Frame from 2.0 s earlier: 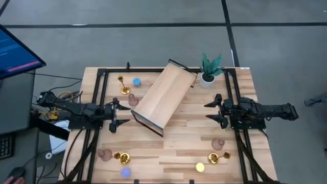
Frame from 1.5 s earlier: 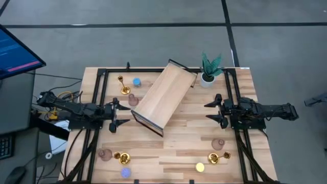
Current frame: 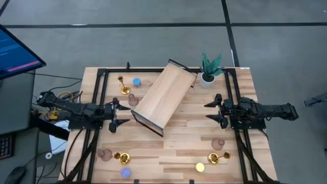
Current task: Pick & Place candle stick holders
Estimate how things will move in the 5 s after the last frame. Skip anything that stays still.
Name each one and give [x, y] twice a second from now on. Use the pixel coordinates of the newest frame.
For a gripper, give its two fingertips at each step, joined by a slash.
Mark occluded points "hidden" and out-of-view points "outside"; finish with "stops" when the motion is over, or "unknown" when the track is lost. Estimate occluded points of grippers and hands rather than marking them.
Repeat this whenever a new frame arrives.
robot's left gripper: [131, 110]/[130, 120] [131, 110]/[130, 119] [129, 105]/[128, 113] [117, 93]/[112, 101] [107, 83]/[102, 89] [114, 74]/[115, 80] [110, 65]/[118, 69] [128, 81]/[126, 89] [133, 78]/[128, 85] [120, 66]/[128, 70] [115, 69]/[124, 72]
robot's right gripper: [206, 116]/[204, 106] [206, 116]/[204, 106] [206, 115]/[204, 106] [207, 114]/[205, 105] [216, 108]/[213, 98] [220, 106]/[217, 96] [220, 106]/[217, 96] [247, 98]/[241, 86] [262, 96]/[256, 83] [258, 97]/[252, 84] [254, 97]/[248, 85]

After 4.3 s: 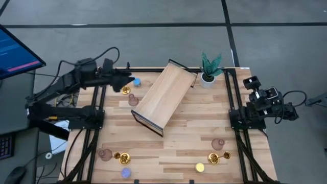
robot's left gripper: [130, 72]/[133, 76] [113, 68]/[122, 71] [117, 71]/[126, 73] [117, 75]/[125, 77] [118, 78]/[126, 80] [120, 84]/[128, 85] [125, 96]/[132, 98] [126, 91]/[132, 96] [127, 91]/[134, 95] stops
robot's right gripper: [262, 96]/[255, 84] [254, 97]/[248, 85] [254, 97]/[248, 85] [253, 98]/[247, 85] [253, 98]/[247, 85] [253, 98]/[246, 85] [252, 96]/[246, 84] stops

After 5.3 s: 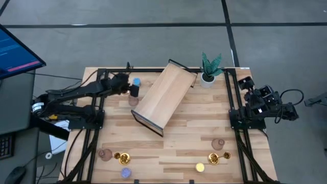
blue candle in glass: [137, 82] [137, 82] [137, 82] [137, 82] [137, 82] [137, 82] [137, 82] [137, 82] [137, 80] [136, 75] [139, 72]
robot's left gripper: [130, 82]/[138, 85] [132, 73]/[140, 77] [134, 71]/[142, 75] [134, 74]/[141, 78] [134, 74]/[141, 78] [134, 76]/[141, 80] [134, 78]/[141, 83] [134, 81]/[141, 84] [135, 81]/[140, 84] [135, 76]/[141, 79] [137, 70]/[142, 72]

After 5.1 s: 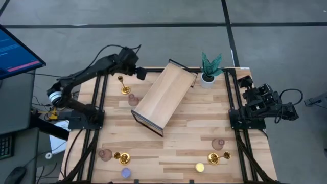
blue candle in glass: [140, 71] [157, 83] [157, 78] [158, 74] [160, 70] [165, 67] [164, 67] [164, 70] [164, 75] stops
robot's left gripper: [139, 70]/[145, 73] [155, 81]/[159, 84] [164, 93]/[168, 98] [160, 83]/[165, 88] [154, 66]/[160, 70] [163, 63]/[168, 68] [162, 68]/[167, 73] [162, 71]/[166, 76] [162, 72]/[167, 77] [162, 70]/[167, 76] [149, 55]/[154, 61]

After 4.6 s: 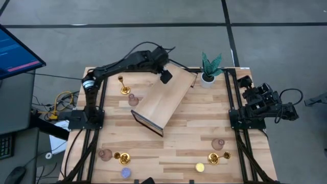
robot's left gripper: [161, 67]/[167, 74] [142, 54]/[146, 58] [133, 71]/[136, 74] [133, 70]/[141, 76] [119, 97]/[124, 103] [124, 110]/[126, 117] [119, 92]/[120, 95] [116, 89]/[116, 89] [116, 95]/[116, 95] stops
robot's right gripper: [249, 89]/[243, 79] [247, 89]/[242, 79] [247, 89]/[241, 79] [247, 88]/[241, 78] [243, 85]/[238, 77] [226, 81]/[224, 74] [189, 93]/[190, 82] [164, 123]/[163, 110] [136, 152]/[135, 138] [131, 161]/[129, 148] [132, 165]/[130, 153]

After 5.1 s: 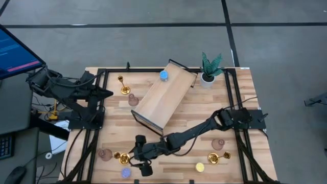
robot's left gripper: [116, 95]/[116, 95] [117, 95]/[117, 95] [120, 109]/[120, 109] [116, 163]/[116, 163] [102, 182]/[102, 182] [104, 180]/[106, 183] [111, 167]/[117, 175] [112, 168]/[119, 175] [113, 170]/[120, 176] stops
robot's right gripper: [131, 167]/[129, 155] [131, 174]/[128, 162] [138, 165]/[134, 151] [180, 135]/[179, 120] [191, 137]/[190, 121] [191, 143]/[190, 127] [219, 114]/[220, 98] [232, 90]/[232, 79] [222, 99]/[222, 91] [215, 106]/[216, 100] [211, 111]/[212, 104]

